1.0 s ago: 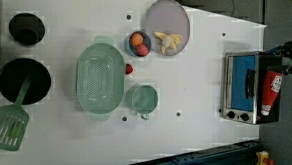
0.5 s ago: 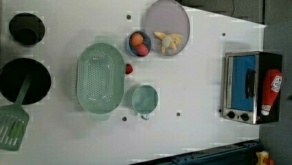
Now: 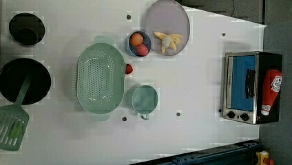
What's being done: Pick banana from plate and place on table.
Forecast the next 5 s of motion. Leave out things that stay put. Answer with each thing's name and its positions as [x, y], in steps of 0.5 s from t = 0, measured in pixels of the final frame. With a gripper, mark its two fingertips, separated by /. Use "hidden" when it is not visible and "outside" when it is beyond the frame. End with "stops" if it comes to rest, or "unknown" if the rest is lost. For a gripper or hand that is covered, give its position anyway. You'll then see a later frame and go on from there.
peeled toy banana: [168, 41] [168, 41] [168, 41] [168, 41] [168, 41] [169, 39] [172, 35] [187, 32] [244, 32] [238, 58] [205, 92]
black robot gripper: outside [210, 49]/[219, 72] [189, 40]/[198, 61] [186, 25]/[194, 45] [165, 32]/[173, 50] [162, 32]/[168, 44] [169, 30]/[172, 37] [184, 29]/[188, 36] [244, 28]/[247, 37] [237, 53]/[241, 61] [202, 86]/[207, 94]

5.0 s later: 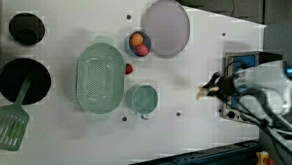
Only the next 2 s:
peeled toy banana: [206, 92] [190, 92] [182, 91] stops
black robot gripper: [203, 87]/[207, 94] [201, 80]/[208, 94] [218, 69]/[227, 90] [244, 61]/[254, 83] outside

